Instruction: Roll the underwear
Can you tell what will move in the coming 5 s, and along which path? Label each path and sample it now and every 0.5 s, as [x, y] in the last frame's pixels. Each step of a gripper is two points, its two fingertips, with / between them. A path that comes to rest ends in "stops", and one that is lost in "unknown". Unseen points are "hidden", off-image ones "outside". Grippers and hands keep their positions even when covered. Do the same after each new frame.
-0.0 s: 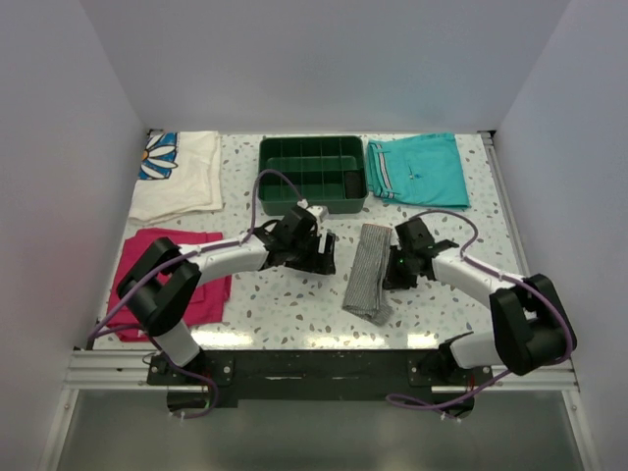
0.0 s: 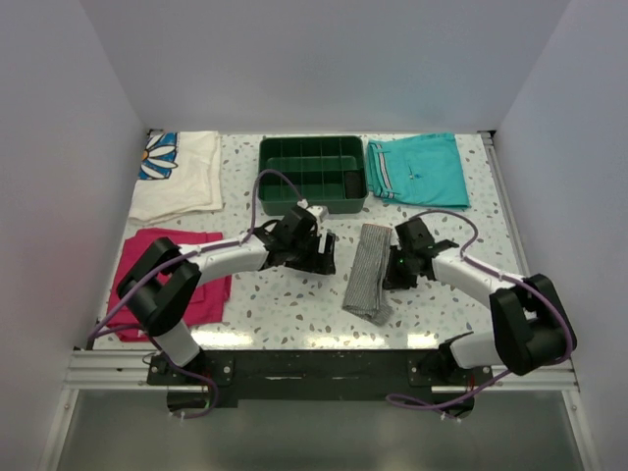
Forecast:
robot's right gripper: [382, 286]/[385, 287] [373, 284]/[378, 285] [357, 281]/[364, 283] [351, 294]/[358, 296] [355, 293]/[356, 293] [372, 309]/[373, 309] [372, 296]/[382, 301] [373, 294]/[385, 298] [374, 283]/[386, 289] [377, 289]/[382, 292] [377, 290]/[380, 292]

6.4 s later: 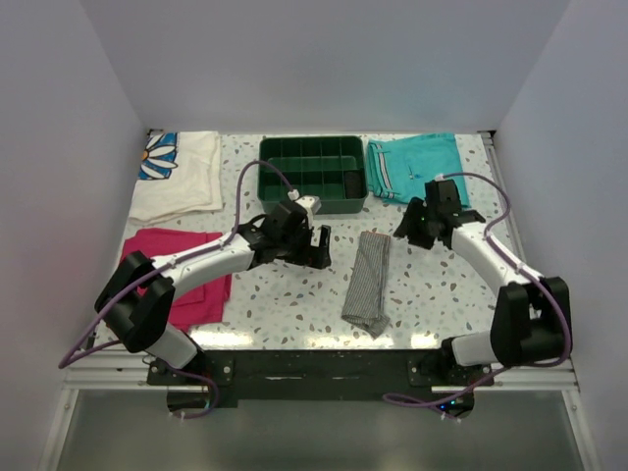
robot's left gripper: [300, 256]/[329, 262] [300, 256]/[329, 262] [300, 257]/[329, 263] [299, 258]/[328, 264] [299, 258]/[328, 264] [301, 256]/[330, 262] [300, 256]/[329, 262] [299, 255]/[329, 261] [292, 246]/[322, 251] [287, 241]/[317, 246] [326, 220]/[353, 228]
robot's right gripper: [395, 235]/[407, 240] [368, 254]/[368, 254] [372, 254]/[372, 254] [375, 252]/[377, 253] [388, 233]/[400, 238] [395, 246]/[419, 255] [396, 250]/[422, 258] [386, 243]/[412, 249] [343, 246]/[370, 245] [363, 230]/[393, 232] [359, 275]/[386, 276]

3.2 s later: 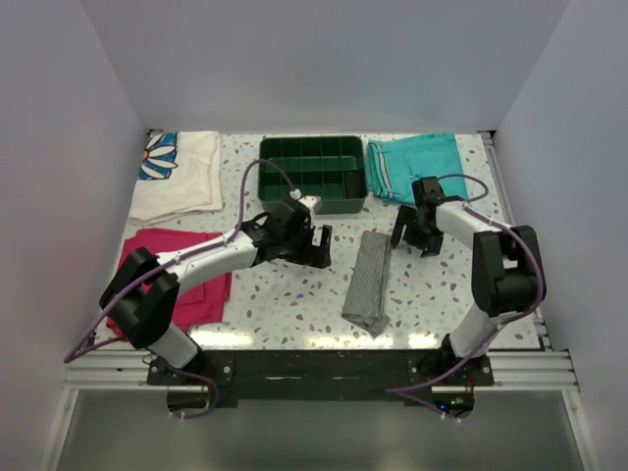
grey striped underwear: [368, 284] [366, 283] [363, 282] [361, 280] [358, 279] [356, 278] [353, 277] [351, 276] [349, 275] [346, 274] [344, 273]
robot's left gripper: [300, 256]/[329, 262] [297, 253]/[326, 259] [288, 242]/[319, 247] [300, 231]/[330, 237] [339, 226]/[363, 235] [346, 240]/[369, 249] [343, 246]/[365, 256] [334, 254]/[356, 263] [322, 265]/[345, 273] [311, 259]/[335, 270] [314, 266]/[324, 271]
robot's right gripper: [395, 246]/[421, 254] [366, 243]/[393, 246] [337, 249]/[364, 247] [370, 231]/[399, 234] [342, 295]/[368, 291] [322, 331]/[348, 321] [333, 323]/[363, 316] [361, 304]/[393, 303] [372, 290]/[405, 290] [381, 303]/[415, 305] [390, 303]/[424, 306]

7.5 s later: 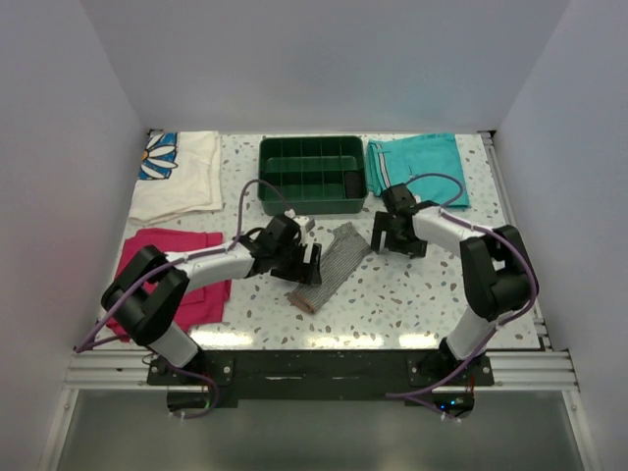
robot's left gripper: [296, 277]/[320, 282] [299, 285]/[322, 289] [309, 299]/[332, 304] [299, 284]/[323, 287] [308, 291]/[326, 293] [310, 290]/[320, 291] [314, 287]/[323, 287] [316, 286]/[320, 286] [319, 285]/[321, 285] stops
robot's right gripper: [378, 251]/[410, 256] [371, 249]/[402, 253] [361, 241]/[391, 243] [369, 238]/[401, 240] [359, 267]/[389, 265] [356, 276]/[376, 273] [350, 285]/[369, 279] [340, 306]/[349, 299] [324, 310]/[333, 300] [318, 317]/[329, 301] [322, 314]/[334, 297]

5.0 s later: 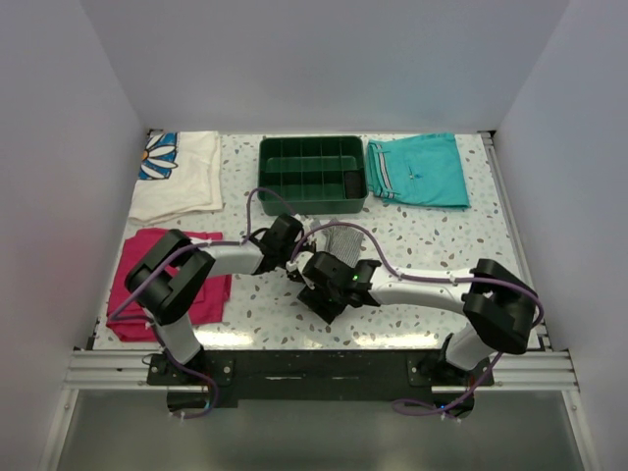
grey striped underwear: [334, 268] [336, 265] [338, 263] [339, 263] [337, 263] [334, 264] [330, 268] [323, 275] [321, 279] [319, 283] [316, 290]
robot's left gripper: [322, 283]/[323, 283] [322, 283]/[323, 283] [322, 282]/[323, 282] [322, 282]/[322, 282] [322, 282]/[322, 282] [311, 279]/[313, 279] [284, 269]/[291, 268] [281, 272]/[287, 272] [285, 270]/[292, 270] [286, 270]/[293, 270] [279, 271]/[287, 270]
robot's right gripper: [322, 314]/[334, 297] [321, 323]/[332, 304] [324, 316]/[334, 300] [324, 316]/[335, 300] [328, 311]/[331, 307] [322, 312]/[324, 309] [315, 317]/[317, 314] [313, 304]/[316, 302] [319, 297]/[322, 296] [316, 299]/[323, 295] [308, 306]/[316, 300]

